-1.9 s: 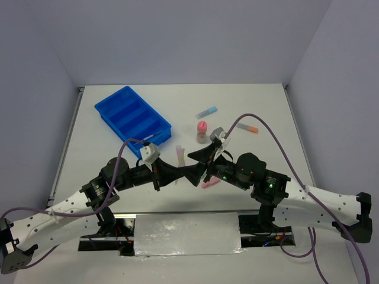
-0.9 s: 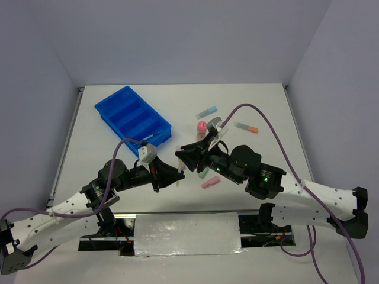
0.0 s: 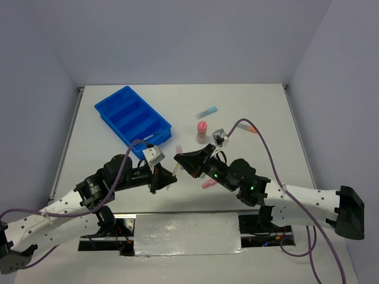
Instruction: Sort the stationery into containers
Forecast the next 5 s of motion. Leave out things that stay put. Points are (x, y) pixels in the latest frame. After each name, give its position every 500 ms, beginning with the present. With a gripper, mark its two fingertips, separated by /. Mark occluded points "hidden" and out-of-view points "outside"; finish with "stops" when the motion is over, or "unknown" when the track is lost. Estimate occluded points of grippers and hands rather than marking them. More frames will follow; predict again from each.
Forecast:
thin yellow pen: (174, 175) (176, 157) (165, 128) hidden hidden hidden hidden hidden hidden hidden hidden
robot's left gripper: (177, 177)/(177, 177) (174, 170)/(174, 171) (163, 136)/(163, 137) (153, 128)/(154, 129) (151, 131)/(154, 133) (144, 117)/(160, 128) (185, 128)/(201, 137) (193, 126)/(208, 133) (196, 123)/(204, 126) (204, 98)/(212, 104) (144, 100)/(153, 106)
robot's right gripper: (174, 157)/(175, 157) (171, 160)/(176, 156) (238, 133)/(247, 127) (233, 158)/(242, 151) (222, 161)/(231, 153) (220, 160)/(229, 152) (228, 159)/(239, 153) (228, 161)/(239, 155) (228, 161)/(239, 153) (235, 161)/(245, 153) (242, 165)/(250, 156)

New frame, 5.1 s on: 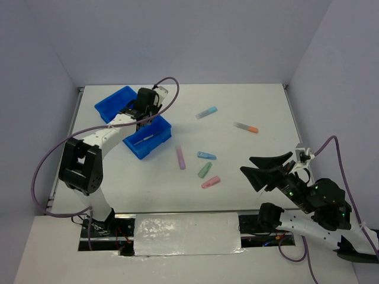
green correction tape: (205, 170) (205, 170) (205, 170) (205, 170) (205, 170) (205, 170) (205, 170) hidden (178, 156) (165, 149) (150, 129)
robot's left gripper: (140, 110)/(148, 115) (136, 111)/(144, 116) (130, 111)/(145, 120) (110, 93)/(133, 93) (109, 133)/(130, 132) (117, 147)/(137, 145) (118, 148)/(137, 145) (122, 148)/(141, 146) (150, 148)/(162, 147) (162, 150)/(169, 148) (155, 128)/(157, 128)
robot's right gripper: (241, 166)/(249, 157) (236, 169)/(245, 160) (224, 168)/(236, 157) (205, 157)/(224, 149) (200, 165)/(220, 161) (198, 165)/(215, 164) (196, 172)/(207, 172) (196, 173)/(201, 172) (178, 165)/(183, 163) (164, 160)/(169, 157) (169, 156)/(183, 151)

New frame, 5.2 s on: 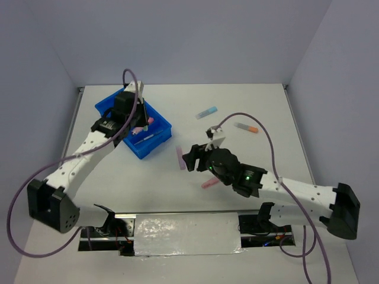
green correction tape: (146, 123) hidden hidden (132, 115) (132, 115) (132, 115) (132, 115) (132, 115) (132, 115) hidden hidden
pink correction tape: (211, 182) (211, 182) (211, 182) (211, 182) (211, 182) hidden hidden (184, 160) (179, 156) hidden hidden
robot's left gripper: (145, 116)/(147, 116) (128, 108)/(129, 109) (123, 107)/(135, 112) (111, 91)/(131, 93) (107, 117)/(128, 113) (118, 145)/(138, 144) (133, 147)/(149, 148) (172, 158)/(181, 158) (179, 154)/(180, 154) (148, 111)/(151, 111) (127, 98)/(131, 101)
robot's right gripper: (183, 156)/(197, 152) (211, 170)/(223, 165) (216, 171)/(229, 166) (207, 172)/(226, 170) (207, 175)/(223, 182) (205, 180)/(215, 185) (198, 179)/(203, 180) (179, 161)/(183, 160) (175, 161)/(179, 159) (184, 163)/(196, 158) (210, 174)/(220, 169)

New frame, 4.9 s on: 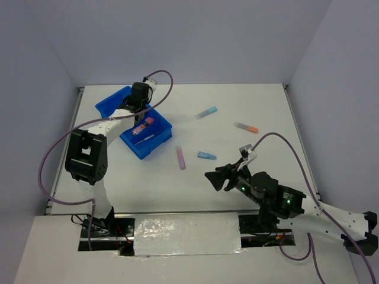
blue correction tape: (207, 156) (207, 156) (207, 156) (207, 156) (207, 156) (207, 156) (209, 158) (210, 158) hidden hidden (132, 112)
robot's left gripper: (129, 102)/(131, 103) (127, 100)/(134, 105) (124, 83)/(143, 90) (197, 131)/(200, 149) (201, 147)/(201, 162) (202, 153)/(202, 160) (204, 155)/(203, 162) (202, 149)/(202, 153) (158, 103)/(161, 107) (132, 104)/(136, 107) (121, 106)/(131, 113)
robot's right gripper: (205, 173)/(215, 168) (215, 173)/(225, 167) (211, 172)/(221, 166) (230, 169)/(238, 163) (219, 173)/(228, 167) (220, 173)/(229, 166) (223, 173)/(232, 166) (227, 171)/(235, 164) (227, 172)/(236, 164) (222, 176)/(230, 167) (219, 179)/(227, 168)

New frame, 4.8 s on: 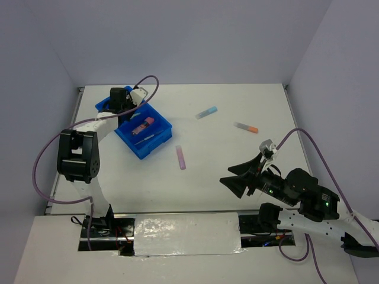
purple highlighter: (181, 157) (181, 157) (181, 157) (181, 157) (181, 157) (181, 157) hidden hidden hidden (121, 105) (121, 105)
robot's left gripper: (126, 109)/(130, 112) (120, 102)/(135, 111) (157, 96)/(172, 92) (176, 152)/(195, 149) (172, 160)/(189, 158) (183, 160)/(187, 160) (154, 102)/(159, 104) (122, 98)/(125, 100) (114, 96)/(121, 100) (104, 80)/(123, 86) (104, 75)/(127, 72)
robot's right gripper: (219, 178)/(227, 168) (219, 179)/(227, 168) (220, 176)/(228, 166) (220, 174)/(229, 165) (220, 174)/(229, 164) (219, 173)/(228, 164) (224, 174)/(232, 165) (222, 178)/(231, 168) (220, 177)/(230, 166) (211, 172)/(226, 160) (224, 117)/(240, 128)

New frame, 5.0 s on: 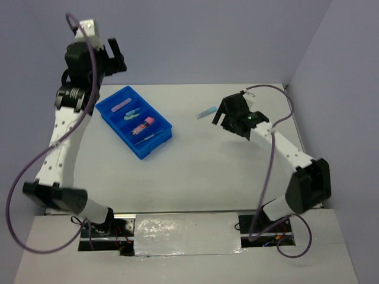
orange-capped highlighter: hidden (246, 127) (246, 127) (247, 129) (211, 123) (183, 128) (174, 132) (166, 123) hidden hidden hidden
robot's left gripper: (100, 60)/(123, 57) (117, 138)/(138, 139) (120, 137)/(140, 140) (121, 138)/(141, 140) (147, 140)/(161, 145) (169, 143)/(180, 147) (173, 141)/(177, 142) (166, 130)/(166, 131) (112, 98)/(113, 99) (116, 100)/(117, 100) (109, 93)/(122, 102)
robot's right gripper: (218, 121)/(236, 129) (244, 115)/(250, 130) (250, 120)/(254, 133) (251, 131)/(252, 132) (228, 116)/(232, 118) (181, 119)/(185, 119) (172, 128)/(176, 128) (180, 129)/(197, 129) (216, 138)/(231, 139) (203, 149)/(217, 145) (200, 151)/(213, 147)

